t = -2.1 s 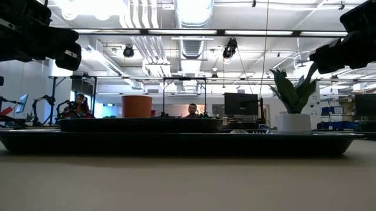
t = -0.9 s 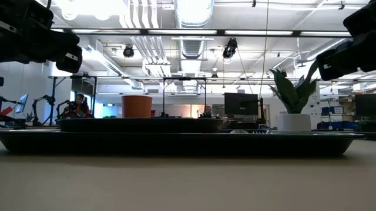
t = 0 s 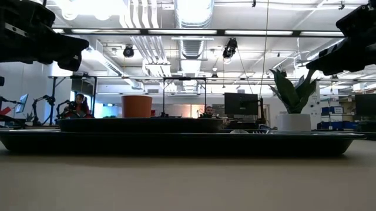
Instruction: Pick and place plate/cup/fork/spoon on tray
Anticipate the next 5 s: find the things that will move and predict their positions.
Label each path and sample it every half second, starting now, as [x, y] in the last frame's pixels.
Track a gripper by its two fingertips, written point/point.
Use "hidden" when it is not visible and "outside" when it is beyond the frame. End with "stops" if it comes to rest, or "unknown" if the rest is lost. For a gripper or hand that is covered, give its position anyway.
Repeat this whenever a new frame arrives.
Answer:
black rectangular tray: [178, 143] [178, 143] [178, 143] [178, 143] [178, 143] [178, 143] [178, 143] [178, 143] [178, 143] [178, 143] [186, 143]
robot's left gripper: [85, 48]/[85, 48] [81, 41]/[81, 41] [81, 45]/[81, 45] [81, 45]/[81, 45] [83, 32]/[83, 32] [92, 24]/[92, 24] [71, 76]/[71, 76] [59, 100]/[59, 100] [46, 123]/[46, 123] [51, 136]/[51, 136] [64, 139]/[64, 139]
robot's right gripper: [306, 86]/[306, 86] [308, 81]/[308, 81] [308, 82]/[308, 82] [308, 82]/[308, 82] [303, 52]/[303, 52] [287, 40]/[287, 40] [278, 66]/[278, 66] [295, 96]/[295, 96] [301, 111]/[301, 111] [295, 106]/[295, 106] [288, 99]/[288, 99]

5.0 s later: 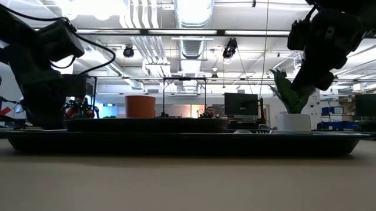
black rectangular tray: [184, 143] [206, 144] [206, 144] [205, 143] [203, 142] [202, 142] [201, 143] [199, 143] [196, 142] [192, 144] [192, 144]
dark round plate: [146, 126] [167, 127] [167, 127] [168, 127] [168, 127] [167, 127] [164, 127] [162, 126] [160, 125] [153, 127] [153, 127]
orange cup: [140, 112] [152, 113] [152, 113] [151, 113] [149, 113] [148, 112] [148, 112] [148, 112] [145, 111] [142, 111] [142, 111]
metal spoon: [243, 132] [256, 132] [256, 132] [255, 132] [252, 132] [251, 132] [252, 132] [253, 132] [251, 131] stops
metal fork: [263, 132] [273, 132] [273, 132] [272, 132] [267, 132] [267, 132] [268, 132] [269, 131] [268, 130] stops
robot's left gripper: [62, 139]/[62, 139] [77, 142]/[77, 142] [76, 139]/[76, 139] [74, 141]/[74, 141] [76, 140]/[76, 140] [77, 140]/[77, 140] [76, 139]/[76, 139] [72, 136]/[72, 136] [66, 139]/[66, 139] [49, 139]/[49, 139] [62, 108]/[62, 108]
robot's right gripper: [288, 99]/[288, 99] [310, 118]/[310, 118] [334, 139]/[334, 139] [321, 153]/[321, 153] [312, 151]/[312, 151] [309, 151]/[309, 151] [310, 152]/[310, 152] [315, 154]/[315, 154] [316, 152]/[316, 152] [317, 130]/[317, 130] [304, 98]/[304, 98]

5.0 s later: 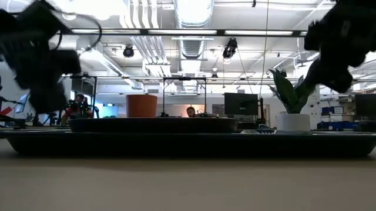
robot's left gripper: [62, 108]/[62, 108] [80, 20]/[80, 20] [63, 8]/[63, 8] [70, 17]/[70, 17] [68, 16]/[68, 16] [85, 54]/[85, 54] [92, 67]/[92, 67] [93, 64]/[93, 64] [89, 52]/[89, 52] stops
robot's right gripper: [304, 98]/[304, 98] [285, 14]/[285, 14] outside [320, 17]/[320, 17] [316, 36]/[316, 36] [313, 67]/[313, 67] [310, 84]/[310, 84] [310, 78]/[310, 78] [320, 71]/[320, 71] [313, 72]/[313, 72] [312, 73]/[312, 73]

